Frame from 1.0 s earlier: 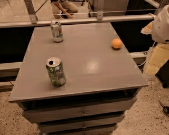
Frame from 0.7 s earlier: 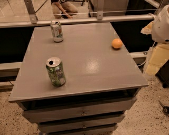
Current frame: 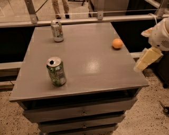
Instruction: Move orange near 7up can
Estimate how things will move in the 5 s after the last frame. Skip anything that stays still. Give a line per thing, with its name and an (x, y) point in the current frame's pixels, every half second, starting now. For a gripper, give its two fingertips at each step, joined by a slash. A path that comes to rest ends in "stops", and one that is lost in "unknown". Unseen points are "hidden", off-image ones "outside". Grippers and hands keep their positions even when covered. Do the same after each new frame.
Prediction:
orange: (117, 44) (117, 44) (117, 44) (117, 44) (117, 43) (117, 40) (117, 35) (112, 30) (97, 25) (84, 27) (73, 31)
robot gripper: (136, 70)/(142, 34) (130, 62)/(141, 33) (121, 52)/(136, 29) (114, 48)/(130, 29) (112, 45)/(124, 33) (114, 41)/(120, 35) (114, 36)/(120, 29) (108, 31)/(115, 24) (94, 27)/(99, 18) (81, 29)/(86, 21) (70, 33)/(75, 25)

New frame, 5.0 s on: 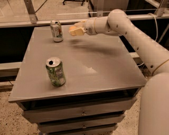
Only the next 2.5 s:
orange: (73, 31) (70, 33) (68, 35) (68, 36) (68, 37) (68, 38)
robot gripper: (70, 33)/(75, 25) (67, 35)/(71, 27) (65, 37)/(69, 29) (71, 36)/(78, 24) (77, 36)/(87, 19) (82, 35)/(93, 16)

